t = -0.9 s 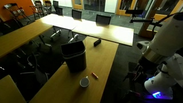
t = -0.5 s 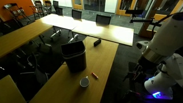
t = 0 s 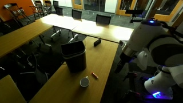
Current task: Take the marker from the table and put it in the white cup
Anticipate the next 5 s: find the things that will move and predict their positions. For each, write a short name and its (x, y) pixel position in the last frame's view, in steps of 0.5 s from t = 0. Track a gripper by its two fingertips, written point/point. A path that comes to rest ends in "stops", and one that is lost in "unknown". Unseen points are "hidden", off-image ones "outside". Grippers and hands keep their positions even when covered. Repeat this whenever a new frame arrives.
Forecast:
orange marker: (95, 76) (95, 76) (95, 76) (95, 76) (95, 76) (95, 76) (95, 76) (95, 76) (94, 77) (94, 78) (92, 80)
gripper: (119, 65)/(115, 73) (105, 64)/(101, 70) (102, 65)/(97, 70) (101, 65)/(97, 70) (101, 65)/(97, 69) (99, 69)/(94, 73) (98, 72)/(93, 76) (98, 74)/(95, 77) (96, 76)/(95, 77) (95, 79)/(94, 80) (94, 81)/(93, 81)

